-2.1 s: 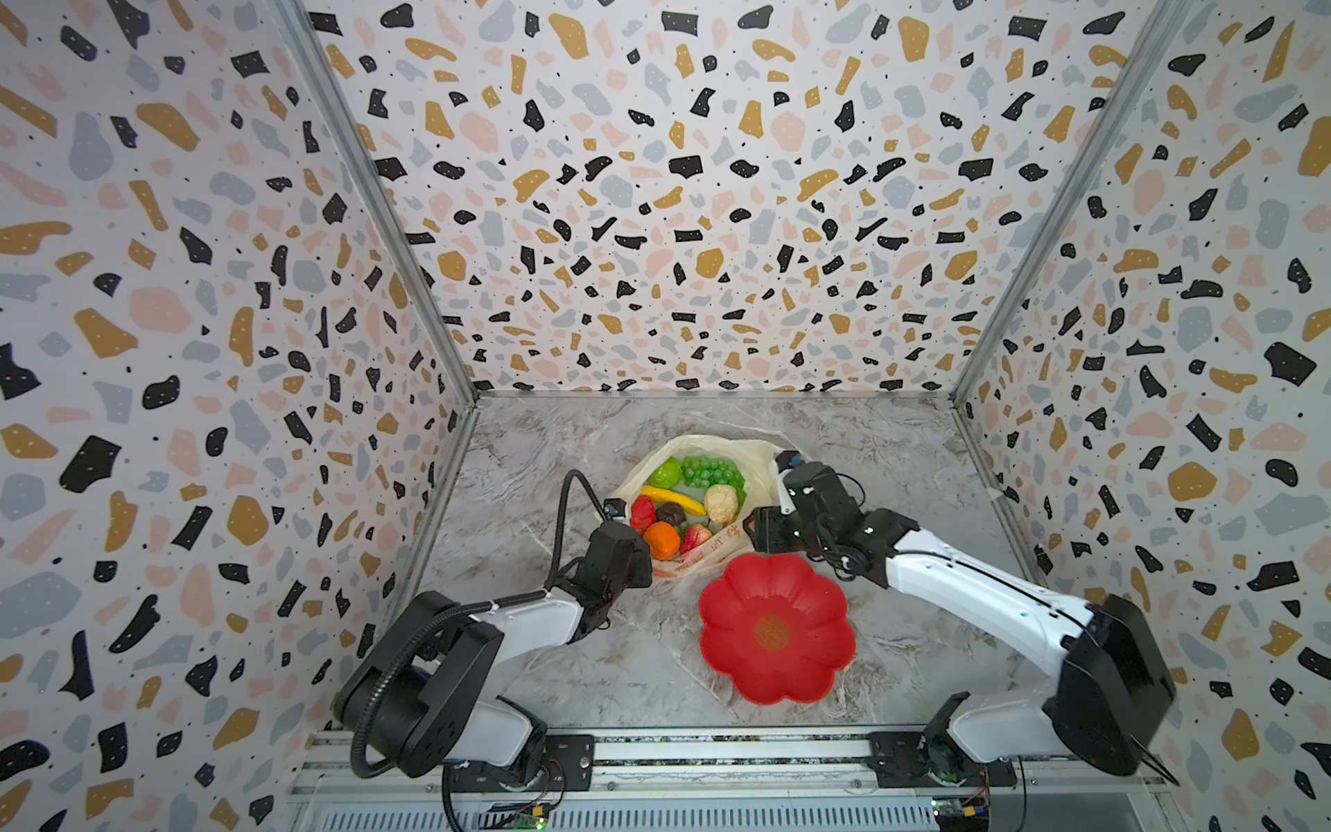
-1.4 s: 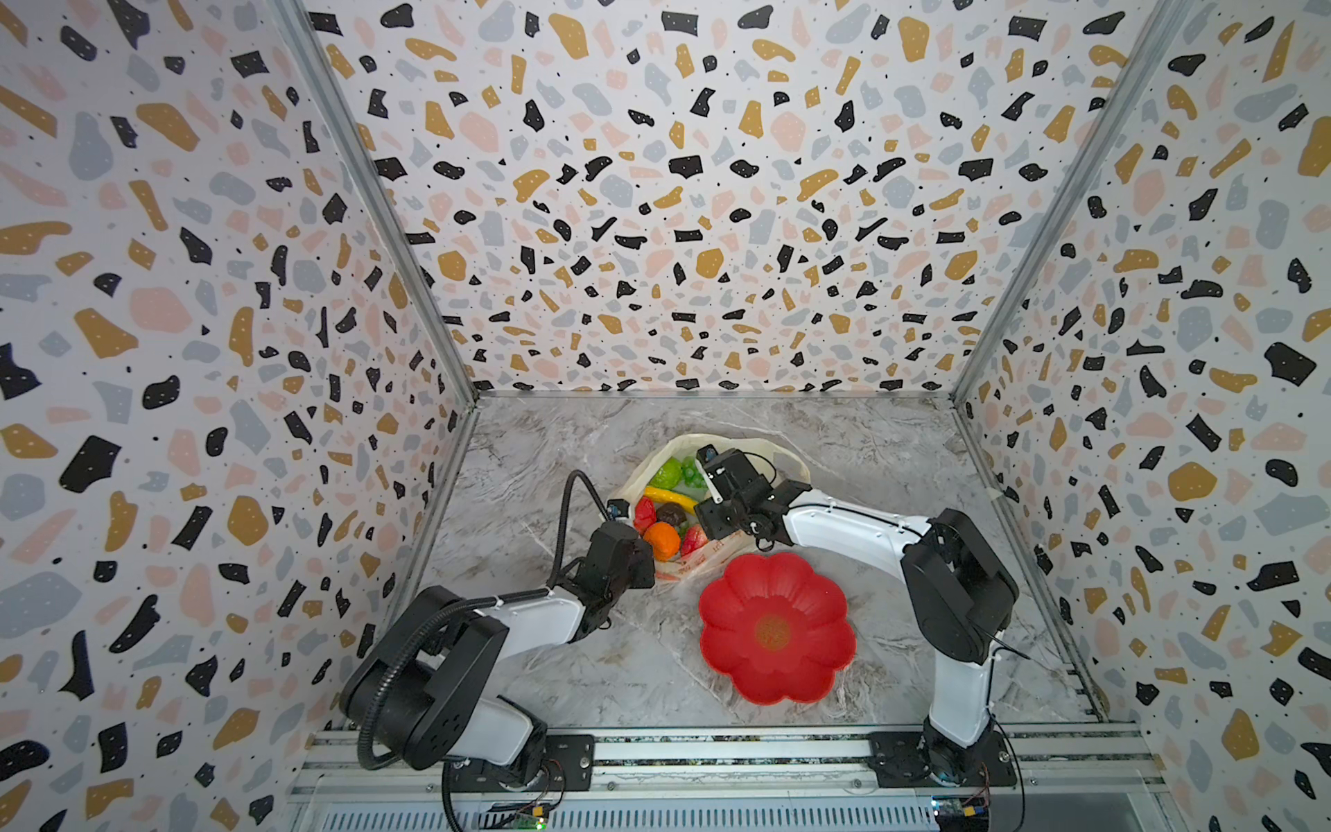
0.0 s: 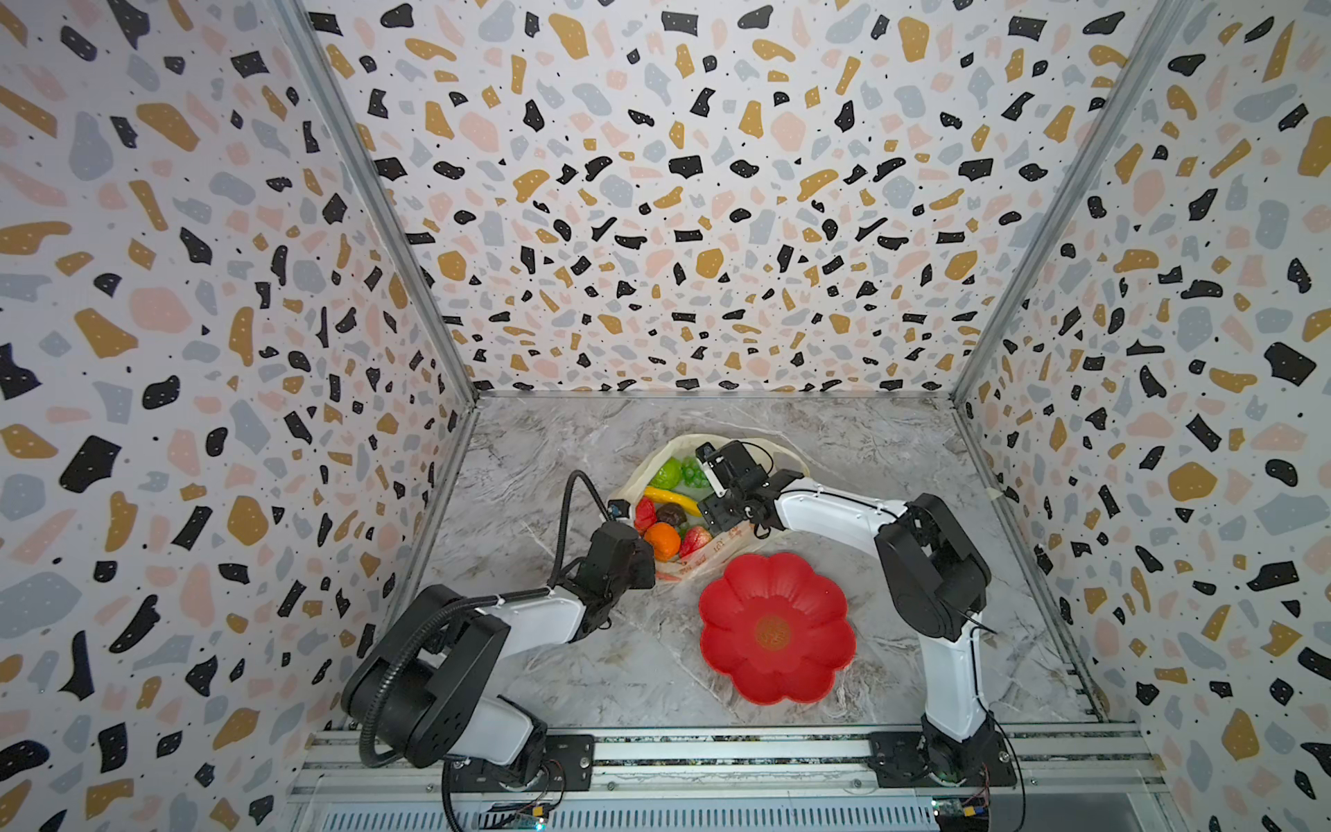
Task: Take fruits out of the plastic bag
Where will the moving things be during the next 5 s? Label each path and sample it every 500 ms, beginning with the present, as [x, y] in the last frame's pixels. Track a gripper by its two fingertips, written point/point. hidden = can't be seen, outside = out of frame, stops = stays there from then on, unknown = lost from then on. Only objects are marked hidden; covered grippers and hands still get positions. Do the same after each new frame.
beige pear-like fruit: hidden hidden hidden hidden [784, 626] [794, 648] stops
robot's right gripper: [708, 511]/[739, 489] [709, 519]/[742, 503] [711, 511]/[737, 498] [728, 512]/[756, 496] [759, 622]/[785, 600] [778, 664]/[803, 641] [778, 669]/[804, 644] [777, 666]/[807, 637] [771, 660]/[803, 629] [721, 592]/[752, 568] [666, 559]/[693, 537]

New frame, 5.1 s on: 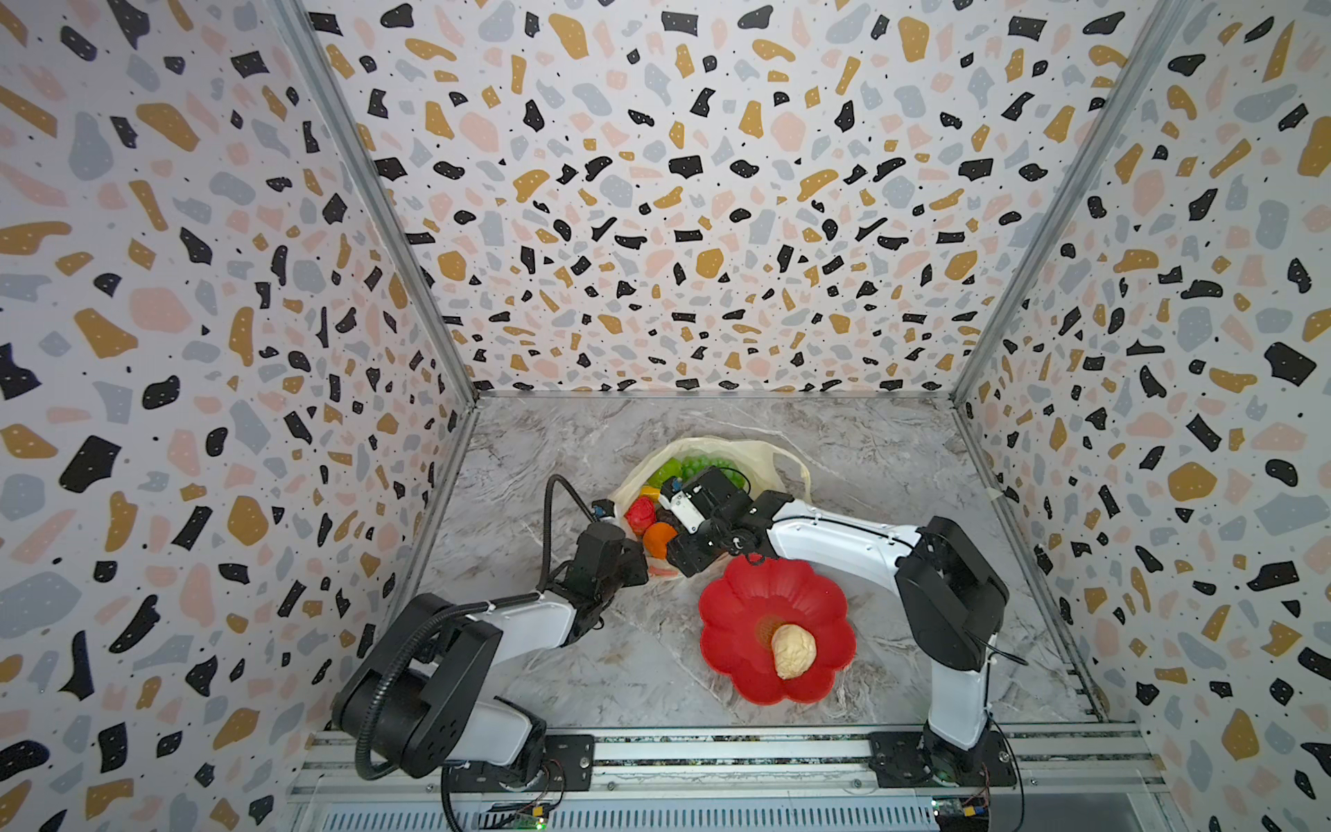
orange: [659, 541] [660, 542] [661, 544] [672, 548] [724, 563] hidden hidden hidden hidden hidden [751, 639]
robot's right gripper: [667, 559]/[694, 538] [646, 543]/[668, 522] [646, 552]/[661, 536] [651, 546]/[667, 530] [715, 553]/[734, 537] [749, 617]/[768, 600] [754, 628]/[773, 611] [763, 617]/[781, 601] [750, 632]/[775, 607] [740, 643]/[769, 614] [727, 639]/[761, 607]

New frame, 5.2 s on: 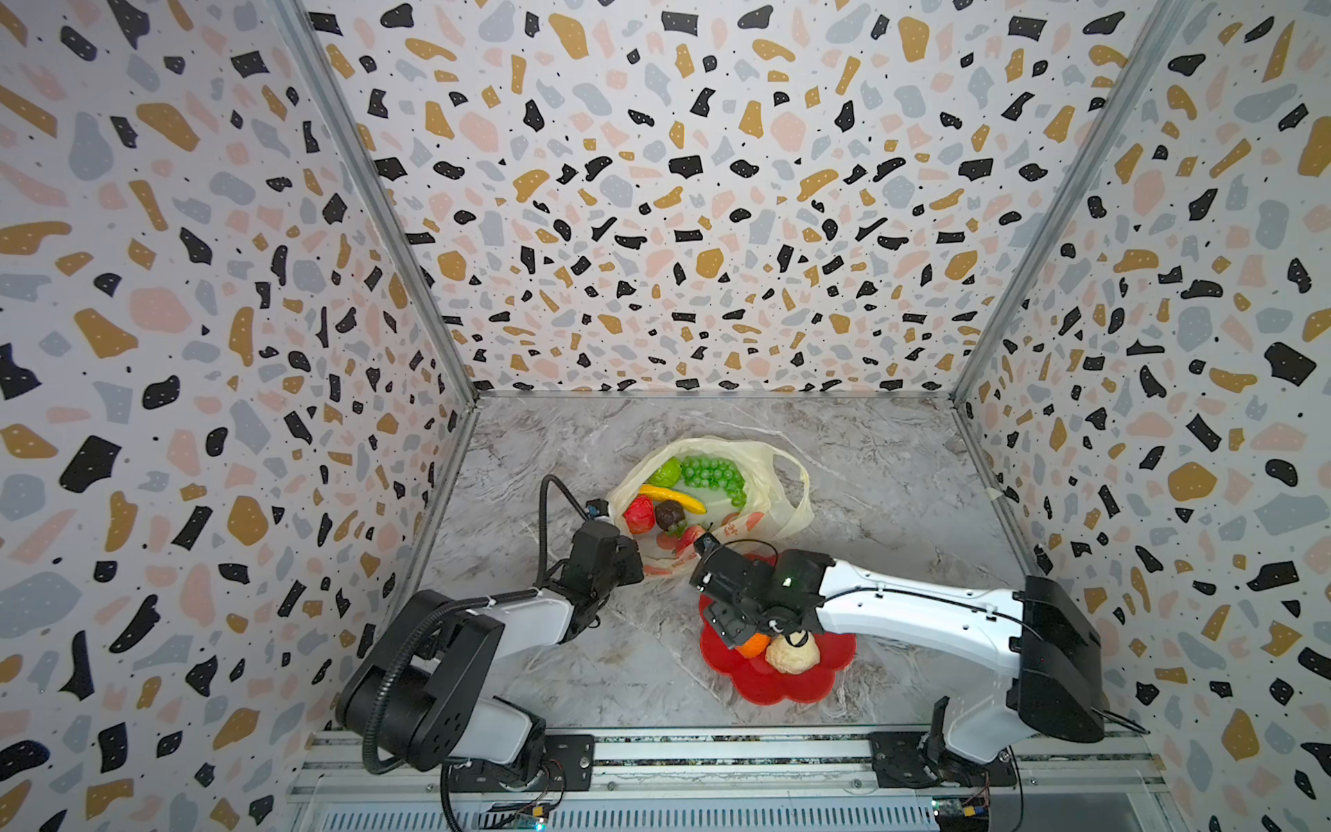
wrinkled red fruit: [641, 514] [642, 514] [639, 512] hidden hidden hidden hidden [699, 530] [757, 565] [774, 582] [765, 584]
robot's right gripper: [719, 617]/[754, 588] [688, 522]/[719, 507] [661, 524]/[689, 510] [620, 515]/[649, 499] [611, 514]/[641, 494] [617, 515]/[644, 499] [622, 509]/[648, 492] [687, 537]/[713, 518] [747, 577]/[773, 560] [760, 586]/[786, 572] [752, 587]/[779, 572]

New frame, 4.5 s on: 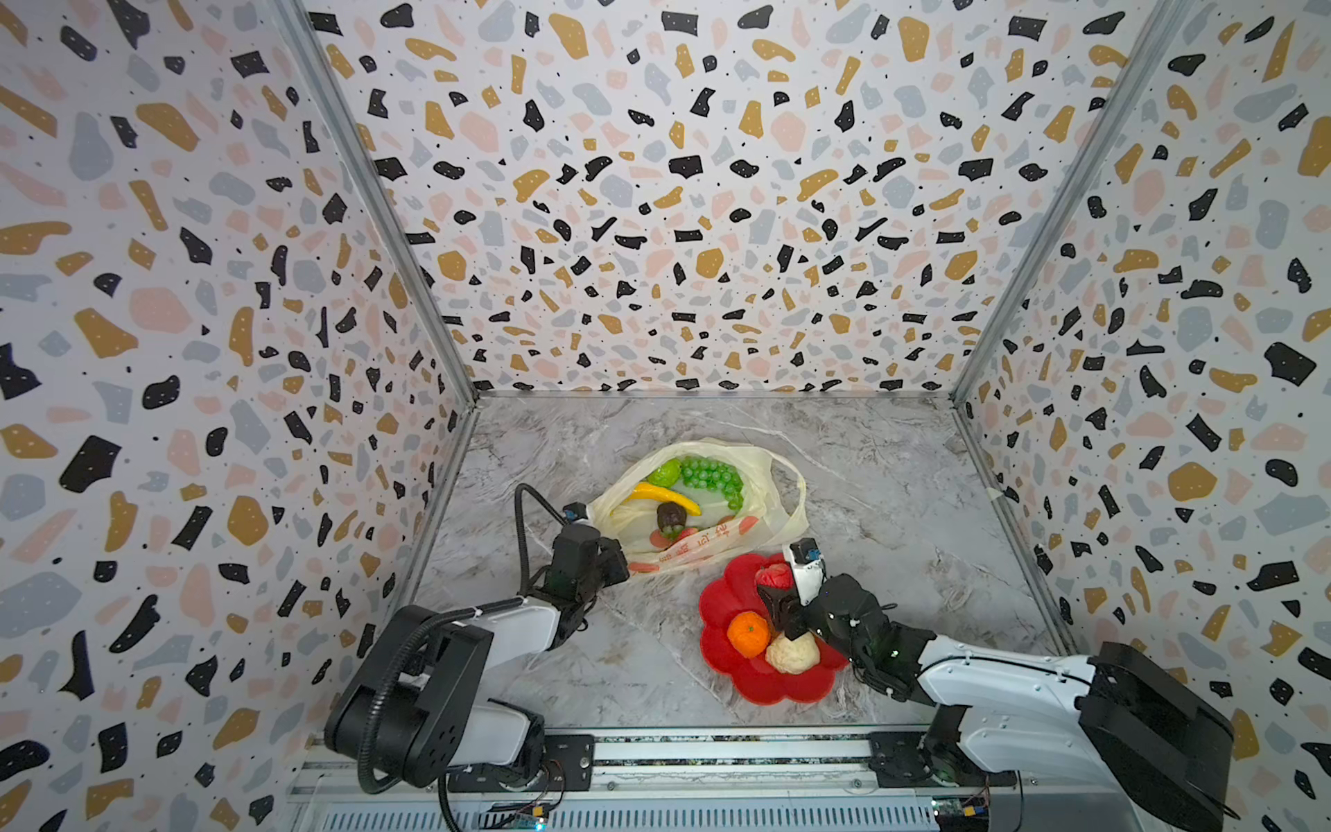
robot's right gripper: [760, 586]/[786, 572] [752, 587]/[779, 572] [746, 592]/[780, 574] [752, 583]/[786, 566] [719, 525]/[753, 511] [660, 492]/[693, 484] [645, 485]/[678, 477] [641, 470]/[679, 462] [639, 469]/[668, 462] [643, 477]/[672, 469] [662, 490]/[692, 481]

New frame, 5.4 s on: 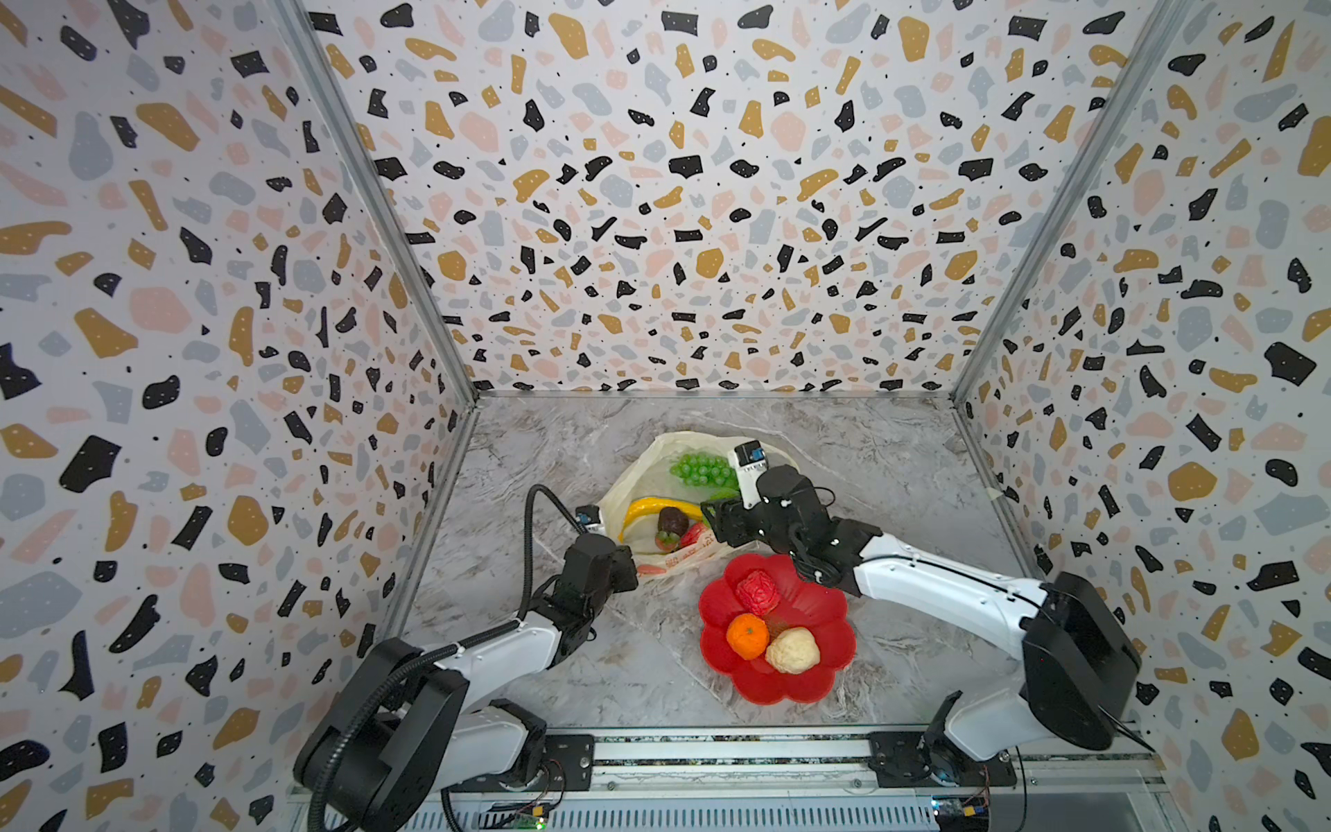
robot's right gripper: [704, 504]/[735, 494] [761, 546]/[793, 536] [780, 565]/[812, 557] [777, 573]/[809, 565] [770, 591]/[802, 580] [770, 594]/[808, 582] [769, 586]/[809, 573] [705, 556]/[737, 531] [684, 545]/[702, 510] [663, 537]/[674, 501] [665, 542]/[673, 512]

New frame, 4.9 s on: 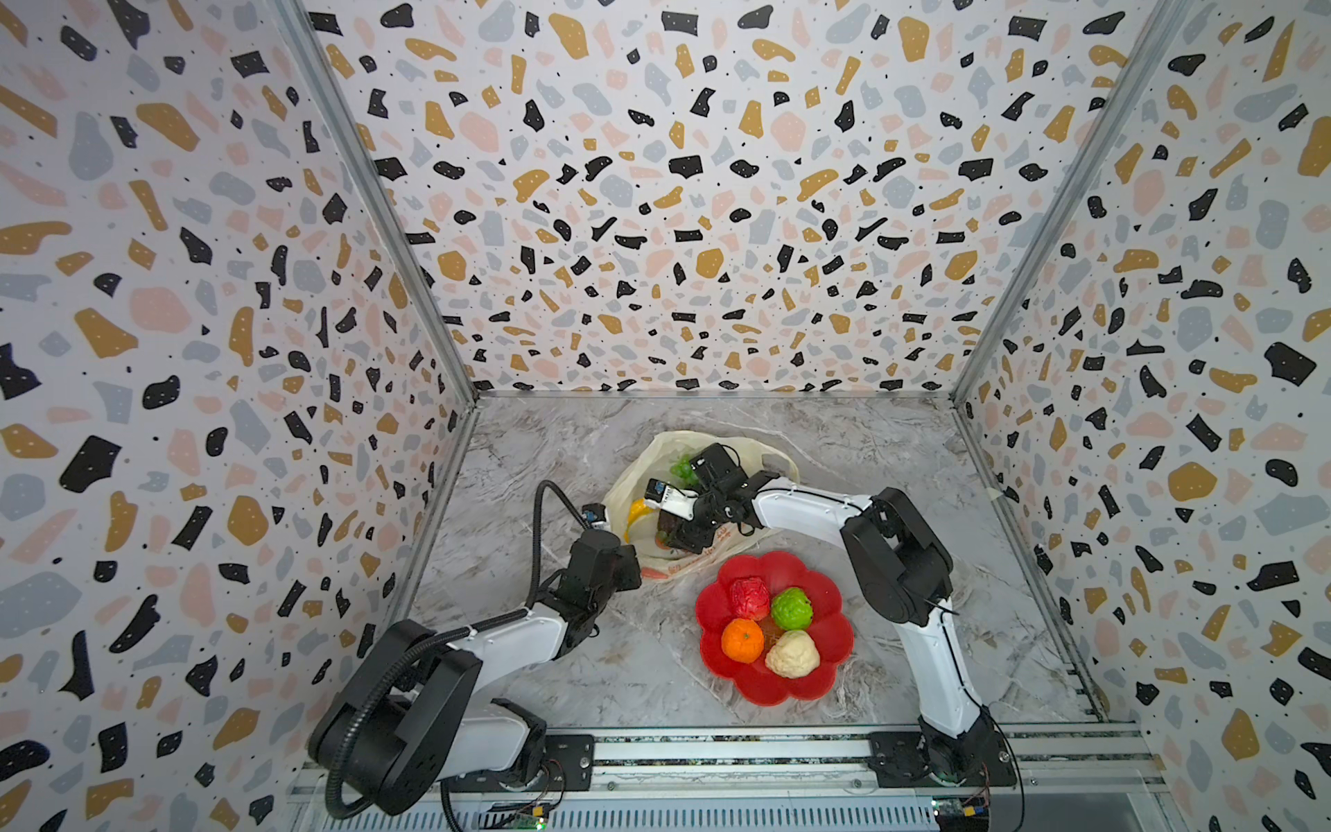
dark mangosteen: [672, 524] [668, 520] [703, 535] [738, 549] [774, 564] [788, 585] [801, 607] [815, 628] stops
robot's right gripper: [666, 544]/[674, 512] [663, 534]/[670, 510] [667, 533]/[677, 512] [721, 532]/[738, 523] [769, 567]/[786, 565] [785, 584]/[802, 585] [814, 599]/[831, 606] [809, 630]/[827, 637] [807, 621]/[835, 630] [811, 613]/[838, 618] [780, 579]/[809, 575]

